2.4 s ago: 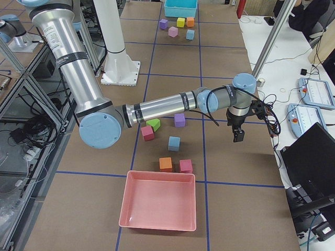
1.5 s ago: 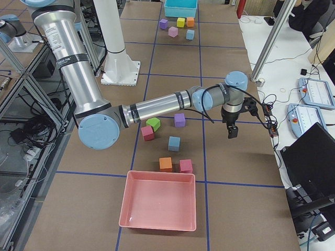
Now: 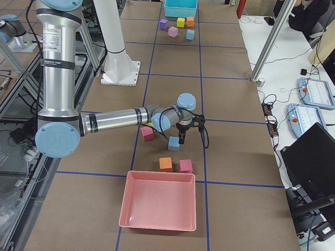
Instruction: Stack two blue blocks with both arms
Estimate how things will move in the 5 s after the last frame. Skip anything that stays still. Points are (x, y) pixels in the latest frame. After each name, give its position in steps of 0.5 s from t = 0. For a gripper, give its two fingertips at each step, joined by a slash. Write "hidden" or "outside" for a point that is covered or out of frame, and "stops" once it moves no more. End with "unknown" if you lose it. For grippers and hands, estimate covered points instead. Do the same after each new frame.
light blue block: (174, 144) (174, 144) (174, 144) (174, 144) (174, 144) (174, 145) (174, 145) (178, 137) (183, 125) (188, 114) (194, 89)
robot's left gripper: outside outside outside outside outside outside outside outside outside (204, 3)/(203, 6) (203, 16)/(203, 20)
robot's right gripper: (182, 128)/(181, 142) (178, 130)/(177, 144) (175, 134)/(174, 148) (173, 136)/(172, 150) (172, 138)/(172, 151) (173, 141)/(172, 154) (173, 141)/(173, 153) (174, 141)/(174, 150) (177, 132)/(177, 140) (187, 110)/(187, 118) (193, 87)/(193, 93)

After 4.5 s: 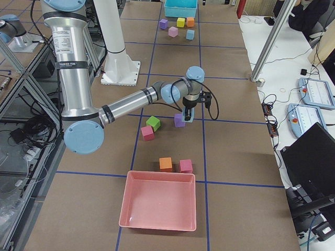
light blue block: (188, 115) (194, 90) (189, 78) (183, 71) (179, 70) (179, 70) (179, 69) (180, 70) stops
robot's left gripper: (204, 2)/(203, 6) (203, 16)/(203, 20) (202, 24)/(201, 28) (201, 26)/(200, 31) (199, 26)/(198, 31) (197, 28)/(196, 33) (196, 29)/(194, 34) stops
robot's right gripper: (187, 111)/(187, 119) (193, 87)/(193, 94) (189, 77)/(189, 83) (183, 69)/(182, 74) (178, 70)/(177, 75) (176, 73)/(175, 78) (178, 68)/(177, 73) stops

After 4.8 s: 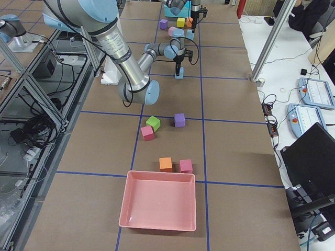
robot's right gripper: (179, 70)/(178, 76) (179, 67)/(178, 75) (186, 65)/(185, 73) (195, 71)/(196, 81) (206, 89)/(209, 101) (212, 108)/(217, 120) (215, 124)/(221, 137) (218, 130)/(225, 144) (219, 131)/(225, 145) (219, 136)/(225, 150) (218, 141)/(226, 155)

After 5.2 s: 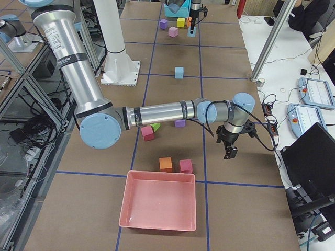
light blue block: (192, 32) (189, 39) (186, 45) (185, 51) (184, 56) (183, 60) (182, 63) (181, 64) (180, 65) stops
robot's left gripper: (192, 31)/(191, 34) (189, 36)/(189, 39) (185, 44)/(185, 48) (184, 50)/(185, 54) (185, 56)/(186, 60) (183, 59)/(183, 64) (181, 62)/(181, 67) (180, 63)/(180, 67) stops
robot's right gripper: (218, 143)/(225, 158) (218, 147)/(225, 162) (217, 150)/(224, 165) stops

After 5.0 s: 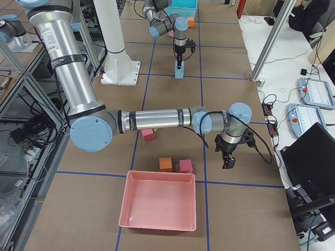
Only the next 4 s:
robot's left gripper: (179, 64)/(179, 69) (179, 62)/(179, 69) (187, 48)/(186, 54) (200, 16)/(198, 22) outside/(201, 2) outside outside outside outside
robot's right gripper: (217, 152)/(224, 168) (217, 152)/(224, 168) (217, 152)/(224, 168) (217, 151)/(224, 167) (218, 149)/(225, 165) (221, 144)/(228, 160) (221, 143)/(228, 158) stops

